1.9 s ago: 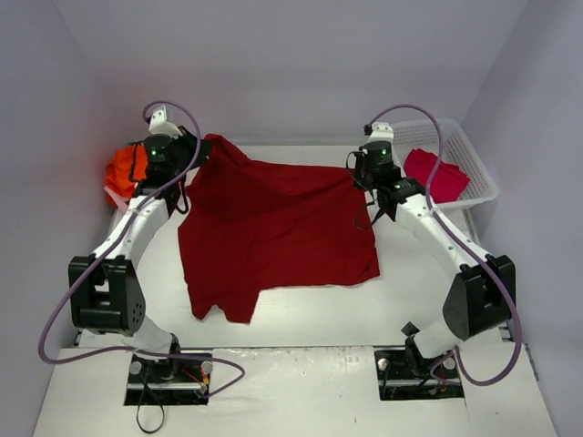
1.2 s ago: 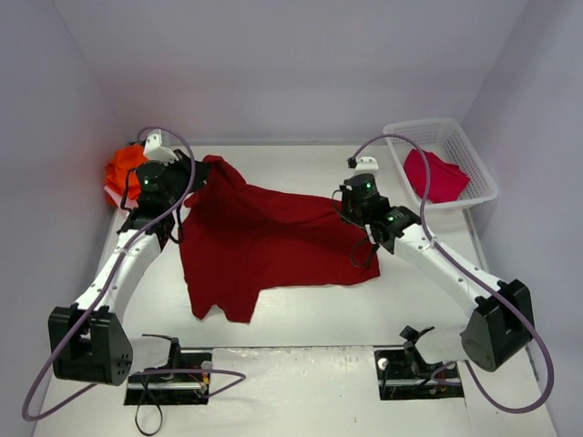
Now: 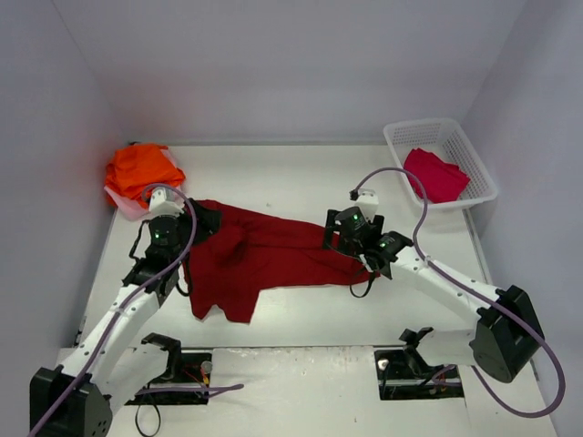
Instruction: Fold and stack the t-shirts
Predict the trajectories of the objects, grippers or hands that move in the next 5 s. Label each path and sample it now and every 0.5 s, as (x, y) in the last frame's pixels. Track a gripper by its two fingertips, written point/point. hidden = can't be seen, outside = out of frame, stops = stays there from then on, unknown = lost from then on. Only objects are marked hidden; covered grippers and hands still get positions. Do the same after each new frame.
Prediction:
robot's left gripper: (204, 219)/(217, 212) (203, 220)/(217, 212) (218, 221)/(231, 213) (218, 220)/(231, 212) (220, 221)/(233, 213) (219, 220)/(231, 212) (210, 224)/(223, 216) (213, 227)/(226, 219) stops
robot's right gripper: (329, 239)/(357, 243) (330, 241)/(356, 244) (350, 223)/(373, 229) (336, 238)/(356, 242) (339, 246)/(339, 246) (332, 264)/(332, 264) (319, 294)/(339, 296) (328, 268)/(349, 273) (335, 273)/(353, 277) (341, 284)/(342, 284) (340, 254)/(340, 254)

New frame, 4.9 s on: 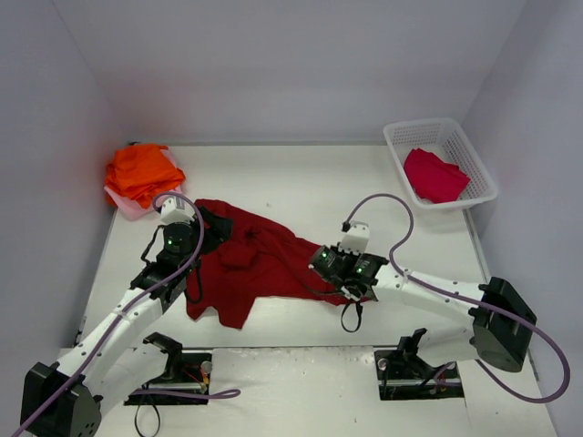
dark red t-shirt: (262, 264) (272, 261) (281, 257) (292, 247) (292, 249) (280, 254) stops
robot's left gripper: (215, 228)/(228, 220) (213, 229)/(226, 220) (212, 229)/(225, 221) (213, 230)/(226, 222) (213, 230)/(226, 221) (212, 229)/(226, 220) (211, 229)/(225, 221) (211, 230)/(225, 222) (230, 235)/(243, 227) (243, 251)/(256, 243) (253, 238)/(253, 238)
robot's right gripper: (339, 271)/(339, 271) (365, 214)/(365, 214) (368, 185)/(368, 185) (374, 153)/(374, 153) (378, 176)/(378, 176) (358, 220)/(358, 220) (339, 256)/(348, 257) (334, 249)/(361, 252) (322, 257)/(349, 258) stops

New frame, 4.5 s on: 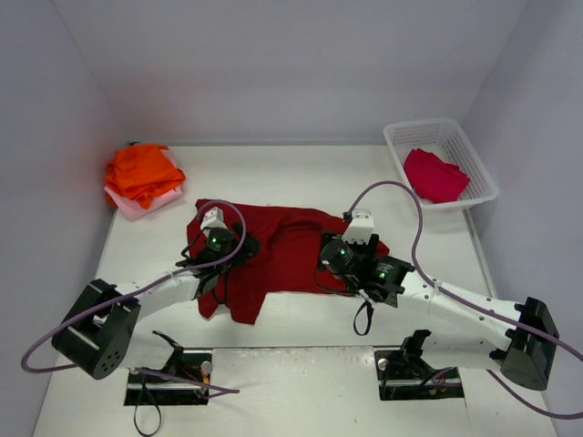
robot's left gripper: (243, 250)/(256, 243) (253, 239)/(253, 239) (235, 239)/(246, 235) (238, 241)/(252, 238) (247, 240)/(247, 240) (220, 233)/(220, 233) (199, 244)/(199, 244) (198, 244)/(198, 244) (198, 244)/(198, 244) (185, 242)/(185, 242) (176, 242)/(176, 242)
robot's right gripper: (324, 255)/(351, 257) (326, 256)/(352, 258) (325, 261)/(349, 263) (325, 261)/(349, 263) (325, 261)/(349, 263) (329, 265)/(350, 269) (329, 265)/(350, 269) (341, 258)/(358, 263) (350, 264)/(350, 264) (381, 242)/(381, 242) (394, 245)/(394, 245)

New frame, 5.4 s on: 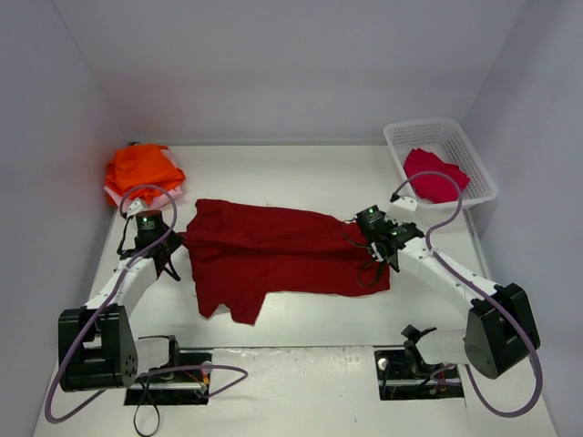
robot's left gripper: (176, 238)/(176, 238) (176, 236)/(176, 236) (171, 241)/(184, 228) (176, 235)/(189, 220) (208, 217)/(223, 205) (241, 212)/(256, 202) (242, 210)/(257, 201) (238, 211)/(254, 202) (234, 216)/(249, 207) (229, 217)/(245, 207) (216, 215)/(231, 204)
robot's right gripper: (383, 244)/(396, 250) (375, 243)/(402, 255) (368, 226)/(393, 237) (373, 219)/(397, 229) (360, 238)/(384, 247) (354, 243)/(374, 250) (362, 251)/(362, 251) (385, 236)/(385, 236) (377, 233)/(390, 238) (379, 229)/(395, 236) (381, 231)/(397, 238)

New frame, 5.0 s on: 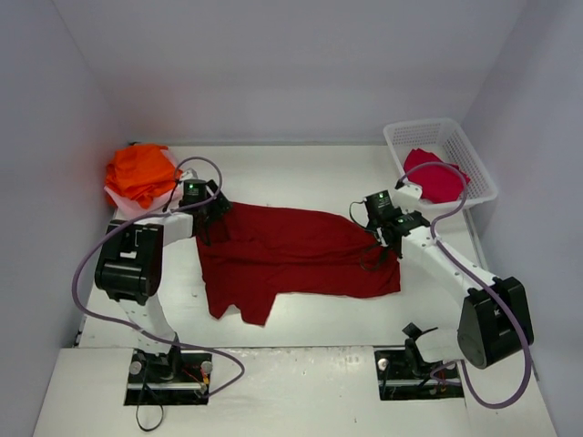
dark red t-shirt: (287, 256) (275, 253) (268, 253) (266, 253) (266, 253) (266, 254) (266, 255) (266, 255) (266, 255) (270, 253) (272, 251)
robot's left gripper: (216, 216)/(230, 205) (207, 216)/(224, 204) (188, 220)/(204, 205) (187, 224)/(204, 210) (187, 224)/(204, 210) (187, 226)/(204, 212) (186, 232)/(203, 217) stops
robot's right gripper: (380, 231)/(397, 238) (381, 229)/(398, 237) (378, 231)/(395, 238) (373, 228)/(388, 234) (362, 228)/(377, 233) (342, 250)/(359, 255) (348, 245)/(364, 251) (356, 237)/(367, 242) (349, 241)/(349, 241) (369, 206)/(369, 206) (371, 186)/(371, 186)

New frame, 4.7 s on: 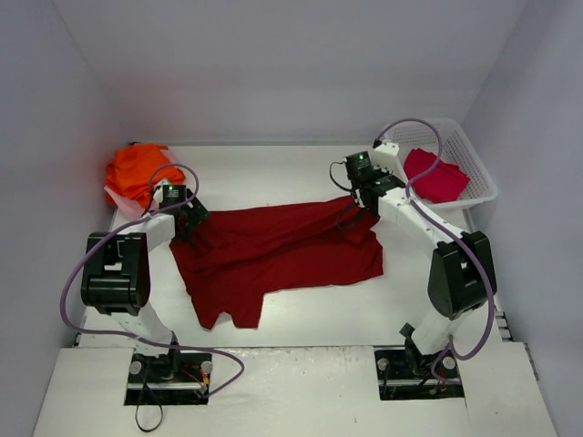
dark red t-shirt: (271, 251) (272, 250) (280, 242) (274, 248) (269, 252) stops
robot's right gripper: (374, 192)/(374, 192) (368, 179)/(368, 179) (359, 146)/(359, 146) (362, 178)/(362, 178) (344, 215)/(344, 215) (333, 239)/(344, 241) (350, 223)/(367, 230) (356, 222)/(369, 228) (353, 236)/(365, 241) (354, 240)/(360, 243) (355, 244)/(355, 244)

